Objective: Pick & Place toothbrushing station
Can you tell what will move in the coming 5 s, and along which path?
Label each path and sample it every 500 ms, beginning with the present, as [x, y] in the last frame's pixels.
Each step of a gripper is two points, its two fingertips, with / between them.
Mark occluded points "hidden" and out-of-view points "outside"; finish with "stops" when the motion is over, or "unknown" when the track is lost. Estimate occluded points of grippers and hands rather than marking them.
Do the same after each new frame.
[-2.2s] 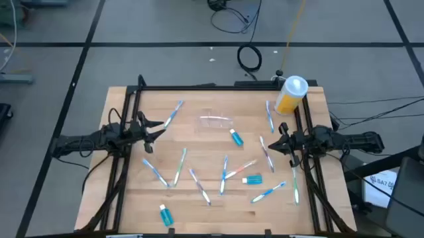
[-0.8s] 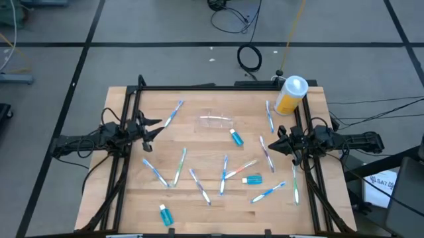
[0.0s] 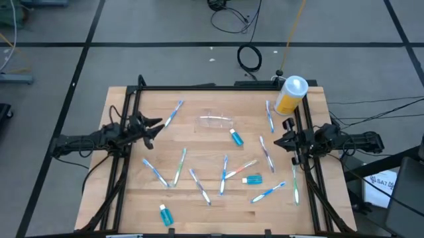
blue and white toothbrush: [173, 114] [173, 114] [173, 114] [173, 114] [173, 114] [171, 113] [176, 109] [186, 103] [197, 100] [207, 99] [208, 106]
robot's left gripper: [163, 120]/[165, 126] [166, 119]/[170, 123] [170, 109]/[174, 113] [173, 107]/[178, 110] [173, 106]/[178, 109] [176, 107]/[177, 108] [181, 106]/[181, 106] [195, 95]/[195, 95] [199, 89]/[199, 89] [213, 93]/[213, 93] [213, 102]/[214, 103]
robot's right gripper: [273, 144]/[273, 144] [272, 128]/[272, 128] [274, 126]/[274, 126] [276, 119]/[276, 119] [278, 115]/[278, 115] stops

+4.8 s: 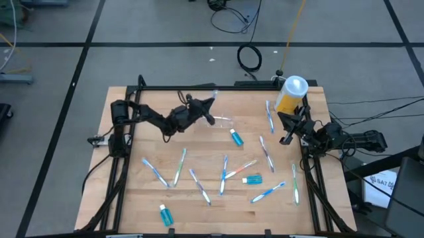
robot's left gripper: [214, 99]/[214, 99] [209, 103]/[212, 105] [200, 106]/[206, 113] [185, 122]/[189, 130] [172, 164]/[176, 168] [156, 198]/[163, 200] [158, 210]/[166, 211] [160, 208]/[168, 208] [160, 208]/[168, 208] [162, 206]/[167, 206] [167, 201]/[171, 202]
robot's right gripper: [277, 115]/[277, 115] [277, 115]/[277, 115] [277, 115]/[277, 115] [278, 114]/[279, 114] [277, 114]/[277, 114] [279, 109]/[279, 109] [259, 114]/[259, 114] [248, 113]/[248, 113] stops

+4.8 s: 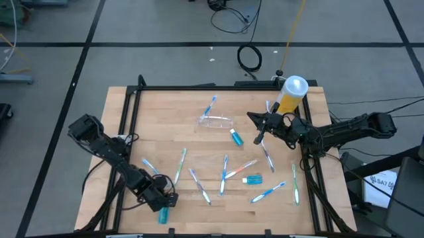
small teal mouthwash bottle: [164, 213] [174, 200] hidden [214, 134] [210, 114] [212, 112] [214, 115] [214, 118] stops
robot's left gripper: [165, 203]/[169, 204] [175, 192]/[178, 193] [191, 164]/[193, 166] [208, 141]/[210, 143] [209, 108]/[212, 112] [211, 105]/[214, 108] [214, 111]/[216, 114] [214, 114]/[217, 118] [214, 113]/[217, 118] [205, 108]/[208, 113] [197, 113]/[200, 119]
robot's right gripper: [248, 112]/[248, 112] [248, 112]/[248, 112] [248, 112]/[248, 112] [247, 114]/[247, 114] [248, 111]/[248, 111] [250, 103]/[250, 103] [249, 101]/[249, 101] [249, 100]/[249, 100] [249, 100]/[249, 100] [244, 105]/[245, 105] [248, 111]/[250, 109]

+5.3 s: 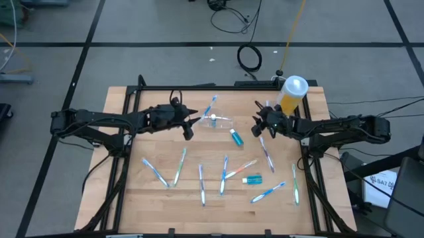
blue and white toothbrush: [270, 116] [270, 116] [270, 117] [267, 119] [257, 122] [241, 125] [225, 129] [219, 129] stops
robot's left gripper: [198, 111]/[201, 117] [199, 110]/[202, 116] [199, 109]/[202, 115] [200, 108]/[203, 114] [200, 108]/[203, 114] [203, 113]/[205, 119] [213, 122]/[214, 129] [219, 127]/[219, 135] [219, 129]/[219, 132] [218, 129]/[218, 130] [216, 129]/[216, 130]
robot's right gripper: [253, 115]/[256, 112] [266, 114]/[271, 113] [268, 119]/[273, 117] [271, 123]/[273, 123] [260, 118]/[260, 117] [245, 120]/[246, 120] [231, 132]/[231, 131] [222, 131]/[222, 129] [222, 131]/[222, 129] stops

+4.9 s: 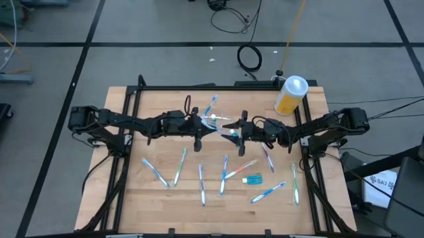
blue and white toothbrush: [219, 130] [220, 137] [219, 133] [219, 132] [218, 129] [217, 126] [218, 124] [219, 121] [223, 109] [227, 108] [227, 108]
robot's left gripper: [216, 129]/[216, 130] [221, 140]/[221, 141] [220, 136]/[220, 137] [223, 135]/[223, 135] [222, 133]/[222, 134] [222, 132]/[222, 134] [221, 130]/[221, 134] [211, 126]/[213, 134] [200, 113]/[203, 120] stops
robot's right gripper: [221, 134]/[222, 126] [217, 134]/[218, 126] [223, 136]/[224, 128] [216, 136]/[217, 126] [215, 132]/[216, 127] [216, 129]/[216, 128] [216, 129]/[216, 128] [220, 117]/[221, 117] [221, 105]/[222, 104] [225, 102]/[226, 101] [225, 103]/[227, 102]

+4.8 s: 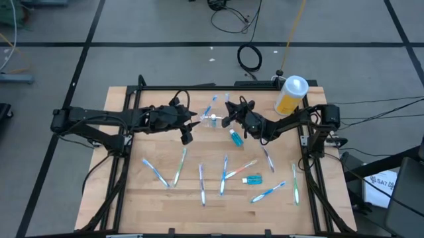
blue and white toothbrush: [156, 173] [156, 173] [156, 173] [156, 173] [156, 173] [156, 173] [156, 173] [156, 172] [156, 172] [155, 169] [159, 153]
robot's left gripper: [197, 114]/[200, 121] [197, 114]/[200, 121] [195, 115]/[198, 123] [184, 123]/[188, 129] [173, 146]/[178, 151] [151, 153]/[157, 157] [154, 169]/[160, 172] [154, 170]/[161, 170] [150, 171]/[157, 169] [150, 165]/[155, 165] [156, 154]/[158, 154]
robot's right gripper: [225, 103]/[227, 102] [226, 102]/[230, 100] [223, 110]/[228, 104] [228, 127]/[232, 121] [230, 129]/[233, 122] [230, 128]/[233, 122] [230, 125]/[233, 119] [226, 116]/[229, 110] stops

